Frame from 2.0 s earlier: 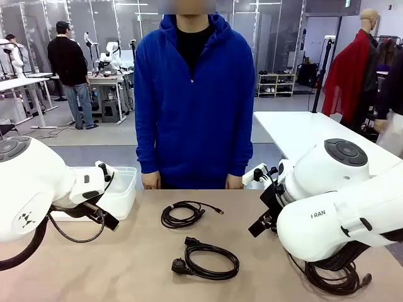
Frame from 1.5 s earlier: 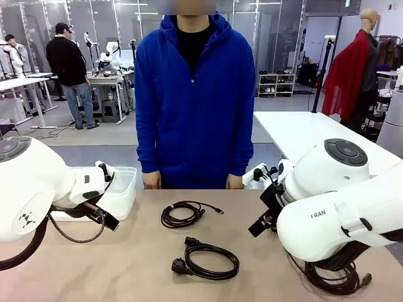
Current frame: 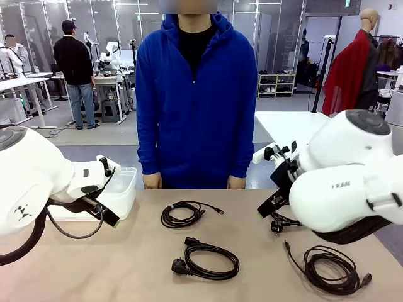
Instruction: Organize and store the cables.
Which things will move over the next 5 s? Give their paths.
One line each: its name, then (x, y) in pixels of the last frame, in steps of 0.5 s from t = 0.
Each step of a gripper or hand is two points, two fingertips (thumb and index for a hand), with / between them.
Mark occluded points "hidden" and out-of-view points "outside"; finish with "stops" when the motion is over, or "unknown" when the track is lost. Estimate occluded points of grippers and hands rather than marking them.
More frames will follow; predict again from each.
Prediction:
coiled black power cord: (207, 260) (207, 260) (207, 260) (207, 260) (207, 260) (207, 260) (207, 260) (204, 257) (207, 250) (229, 206) (232, 146)
hand on the left: (161, 188)/(156, 191) (161, 188)/(156, 191) (161, 188)/(156, 191) (162, 188)/(157, 191) (163, 187)/(158, 191) (164, 187)/(160, 190) (166, 177)/(162, 181) (168, 173)/(165, 176) (169, 177)/(165, 181) (177, 175)/(173, 178) (190, 183)/(186, 187)
hand on the right: (228, 188)/(232, 192) (228, 188)/(232, 192) (228, 188)/(232, 192) (226, 188)/(230, 192) (223, 187)/(227, 193) (221, 187)/(224, 193) (229, 254)/(244, 268) (227, 260)/(238, 269) (224, 247)/(237, 253) (227, 186)/(238, 189) (234, 122)/(236, 130)
robot's left gripper: (114, 225)/(93, 211) (97, 206)/(80, 190) (28, 187)/(19, 169) outside stops
robot's right gripper: (284, 199)/(262, 213) (310, 177)/(290, 191) (354, 150)/(338, 163) outside/(396, 169) outside outside outside (390, 165)/(390, 187) (387, 165)/(387, 187) (383, 166)/(383, 189) (362, 172)/(364, 194)

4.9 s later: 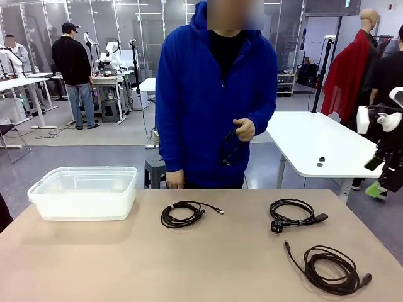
coiled black power cord: (232, 147) (233, 143) (248, 123) (268, 124) (288, 124) (297, 125) (298, 126) (288, 127) (263, 129) (225, 133) (202, 136)
hand on the left: (183, 187)/(178, 190) (220, 167)/(219, 174) (249, 118)/(251, 125) (273, 126)/(273, 133) (297, 134)/(296, 142) (307, 134)/(306, 142) (309, 128)/(308, 134) (291, 122)/(290, 128) (261, 120)/(260, 125) (225, 124)/(223, 129) (202, 127)/(200, 131)
hand on the right: (234, 121)/(237, 131) (234, 125)/(234, 129) (249, 113)/(257, 120) (271, 117)/(272, 122) (292, 120)/(287, 124) (301, 121)/(294, 125) (301, 121)/(296, 125) (292, 122)/(286, 127) (269, 123)/(262, 129) (230, 126)/(227, 135) (208, 129)/(207, 138)
robot's right gripper: (367, 170)/(368, 193) (348, 179)/(352, 201) (337, 184)/(341, 205) (321, 184)/(321, 202) (313, 193)/(310, 210) (310, 197)/(307, 214) (310, 197)/(308, 214) (304, 201)/(302, 218) (303, 210)/(301, 226) (300, 212)/(299, 227) (300, 212)/(304, 229)

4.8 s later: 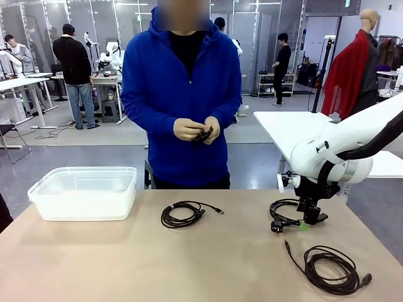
coiled black power cord: (201, 135) (203, 137) (210, 135) (214, 135) (217, 135) (215, 134) (210, 134) (208, 134) (208, 133) (210, 132) (211, 131)
black power cord with gray strap: (296, 215) (296, 215) (296, 215) (295, 214) (295, 212) (296, 202) (296, 184) (285, 182) (265, 189) (241, 211) (225, 232)
hand on the left: (203, 126)/(201, 131) (200, 127)/(199, 131) (193, 118)/(191, 122) (201, 128)/(203, 132) (209, 135)/(213, 140) (207, 133)/(210, 138) (198, 130)/(201, 135) (195, 130)/(199, 135) (196, 129)/(199, 133) (200, 126)/(205, 132) (202, 124)/(208, 132)
hand on the right: (207, 128)/(206, 138) (209, 131)/(208, 139) (213, 130)/(210, 139) (218, 128)/(215, 137) (221, 127)/(220, 136) (219, 131)/(221, 139) (214, 130)/(212, 138) (212, 131)/(209, 138) (214, 131)/(210, 138) (218, 130)/(213, 137) (221, 129)/(216, 136)
robot's right gripper: (301, 212)/(304, 229) (298, 214)/(304, 231) (298, 218)/(304, 233) (299, 221)/(302, 228) (300, 223)/(300, 224) (300, 207)/(301, 211) (299, 184)/(299, 187) (290, 183)/(290, 186) (266, 188)/(266, 192) (239, 209)/(239, 213) (225, 236)/(224, 241)

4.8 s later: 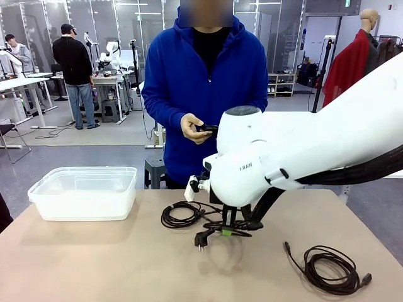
coiled black power cord: (211, 131) (211, 132) (211, 132) (211, 133) (212, 133) (211, 132) (210, 140) (209, 128) stops
black power cord with gray strap: (227, 230) (222, 236) (217, 243) (213, 248) stops
hand on the left: (203, 123)/(210, 133) (200, 124)/(206, 132) (197, 126)/(201, 131) (195, 126)/(198, 131) (200, 126)/(201, 131) (205, 127)/(205, 133) (210, 120)/(211, 126) (209, 107)/(210, 113) stops
hand on the right: (221, 128)/(216, 136) (221, 129)/(217, 136) (220, 129)/(218, 136) (220, 130)/(219, 137) (220, 132)/(219, 140) (219, 130)/(217, 138) (213, 122)/(213, 128) (212, 104)/(213, 114) stops
robot's left gripper: outside outside outside outside outside (9, 179)/outside (71, 178)/(61, 150) (118, 183)/(112, 151) (144, 196)/(141, 164) (163, 199)/(161, 167) (163, 199)/(162, 167)
robot's right gripper: (228, 227)/(228, 231) (218, 249)/(217, 254) (216, 246)/(211, 269) (217, 237)/(212, 261) (232, 225)/(228, 249) (266, 210)/(262, 233) (306, 200)/(305, 222) (352, 189)/(353, 210) (391, 198)/(397, 220) outside outside

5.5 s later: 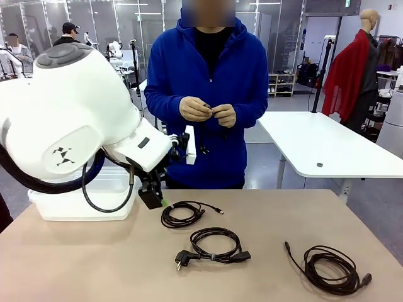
coiled black power cord: (213, 129) (214, 131) (214, 133) (215, 134) (215, 134) (215, 134) (220, 136) (227, 139) (253, 160) (292, 202) (297, 211)
hand on the left: (208, 106)/(211, 111) (212, 110)/(214, 115) (213, 113)/(215, 119) (216, 114)/(216, 119) (215, 114)/(214, 120) (215, 116)/(216, 122) (218, 121)/(219, 129) (222, 128)/(223, 137) (239, 152)/(241, 162) outside outside
hand on the right: (212, 110)/(215, 115) (215, 112)/(216, 118) (216, 114)/(215, 121) (219, 113)/(216, 120) (219, 114)/(214, 121) (220, 117)/(216, 122) (227, 128)/(221, 136) (236, 141)/(227, 152) (265, 157)/(263, 165) (305, 199)/(314, 210) (308, 188)/(317, 198)
robot's left gripper: (165, 206)/(165, 174) (187, 223)/(189, 194) (197, 240)/(198, 212) (203, 257)/(203, 229) (212, 264)/(212, 238) (218, 274)/(217, 249) (213, 271)/(213, 266) (214, 271)/(214, 264) (215, 270)/(215, 265) (215, 259)/(215, 255) (205, 245)/(205, 240)

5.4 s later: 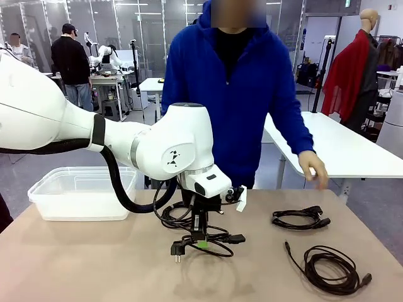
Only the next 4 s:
black power cord with gray strap: (208, 243) (207, 242) (184, 229) (161, 214) (136, 201) (125, 197) (115, 193) (111, 168) (93, 160)
hand on the left: outside (167, 187)/(163, 191) outside (181, 183)/(178, 187) (206, 183)/(203, 185) (194, 183)/(191, 187) (182, 184)/(179, 188) (170, 186)/(166, 189) (166, 186)/(162, 190)
hand on the right: (310, 179)/(320, 188) (250, 167)/(253, 171) (247, 170)/(250, 174) (256, 178)/(259, 181) (270, 188)/(275, 192) (281, 201)/(292, 210) (291, 215)/(310, 229) (290, 247)/(318, 260) (294, 259)/(309, 264)
robot's left gripper: (205, 246)/(205, 242) (202, 244)/(203, 239) (178, 229)/(180, 225) (150, 212)/(153, 208) (125, 202)/(128, 197) (106, 194)/(109, 188) (105, 195)/(108, 189) (101, 168)/(103, 162) (80, 163)/(82, 157)

